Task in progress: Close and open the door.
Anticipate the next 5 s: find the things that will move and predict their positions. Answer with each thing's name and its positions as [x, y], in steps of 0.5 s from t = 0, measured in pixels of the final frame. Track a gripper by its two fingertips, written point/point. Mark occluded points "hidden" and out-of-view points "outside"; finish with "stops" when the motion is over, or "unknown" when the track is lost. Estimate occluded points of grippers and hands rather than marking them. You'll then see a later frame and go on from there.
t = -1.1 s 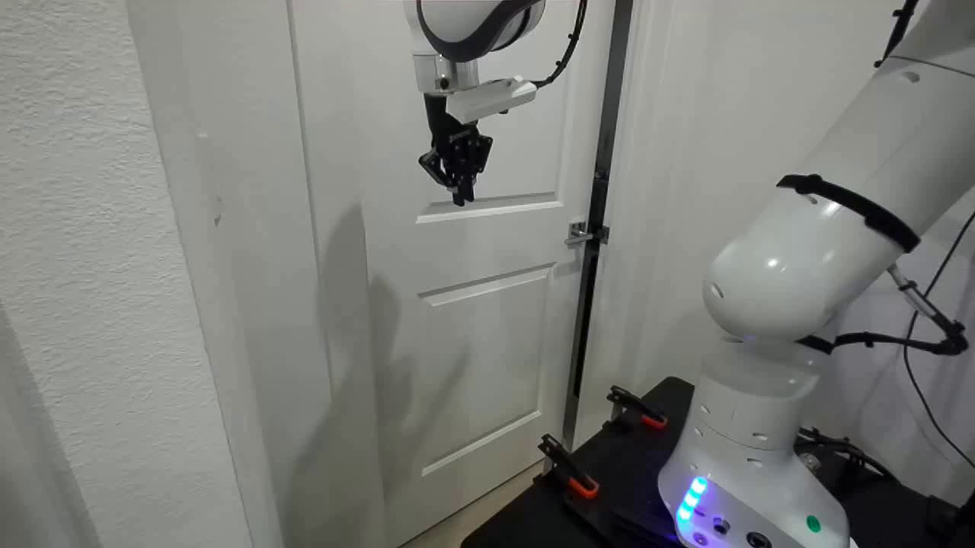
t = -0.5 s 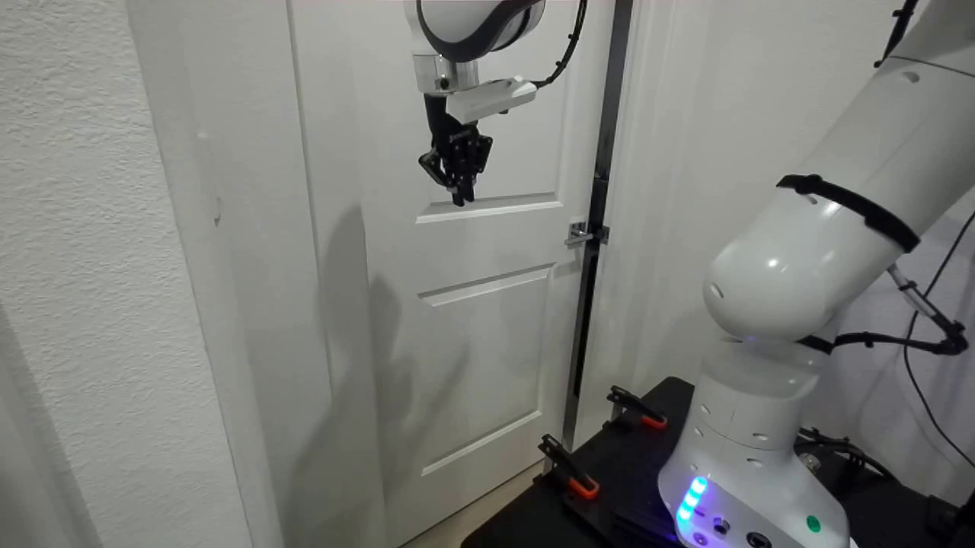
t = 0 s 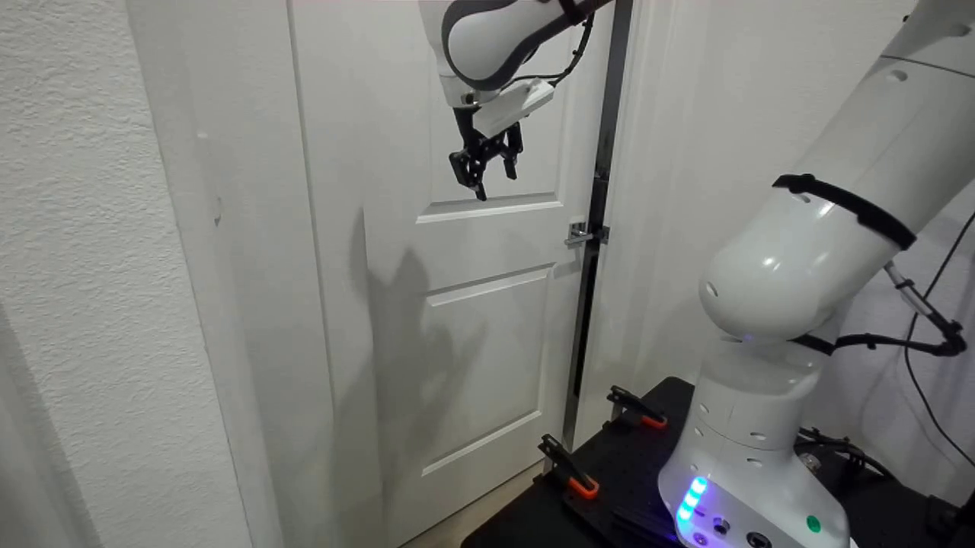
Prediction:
gripper: [509, 179]/[482, 199] [556, 177]/[526, 203] [575, 180]/[555, 207] [583, 180]/[579, 205] [587, 178]/[591, 199] [585, 177]/[590, 199] [588, 198]/[597, 221] [578, 214]/[593, 235] [575, 217]/[592, 237] [570, 234]/[587, 253] [562, 234]/[578, 252]

